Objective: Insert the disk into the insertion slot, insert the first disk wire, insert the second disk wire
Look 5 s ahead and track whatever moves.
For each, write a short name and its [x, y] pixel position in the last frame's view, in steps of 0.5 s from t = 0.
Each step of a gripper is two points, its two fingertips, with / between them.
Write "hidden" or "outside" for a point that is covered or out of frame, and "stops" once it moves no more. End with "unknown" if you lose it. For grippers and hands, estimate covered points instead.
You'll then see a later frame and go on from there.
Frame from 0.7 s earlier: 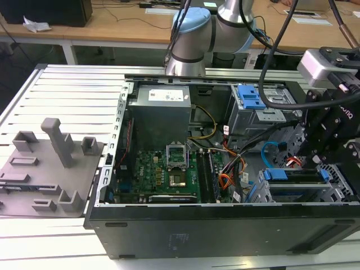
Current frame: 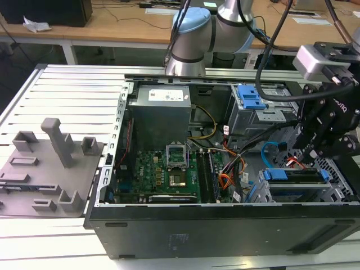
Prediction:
blue SATA cable: [268, 152] [268, 152] [268, 152] [268, 152] [268, 152] [268, 152] [268, 152] [269, 153] [269, 154] [272, 154] [275, 155]
gripper: [297, 151]/[304, 163] [293, 143]/[299, 155] [292, 140]/[298, 152] [291, 139]/[297, 151] [287, 138]/[294, 149] [278, 140]/[285, 151] [275, 142]/[282, 152] [278, 146]/[279, 149] [280, 150]/[281, 153] [283, 159]/[285, 162] [289, 161]/[291, 164]

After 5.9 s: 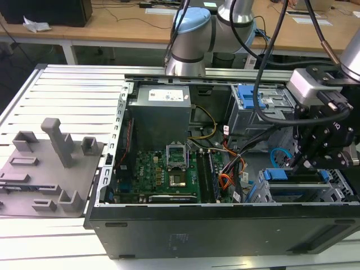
gripper: [295, 166]/[296, 169] [295, 167]/[297, 170] [295, 166]/[297, 170] [296, 166]/[298, 169] [295, 167]/[297, 170] [295, 167]/[297, 170] [295, 169]/[296, 172] [295, 169]/[296, 173] [295, 166]/[299, 173] [300, 160]/[304, 165] [307, 155]/[308, 155]

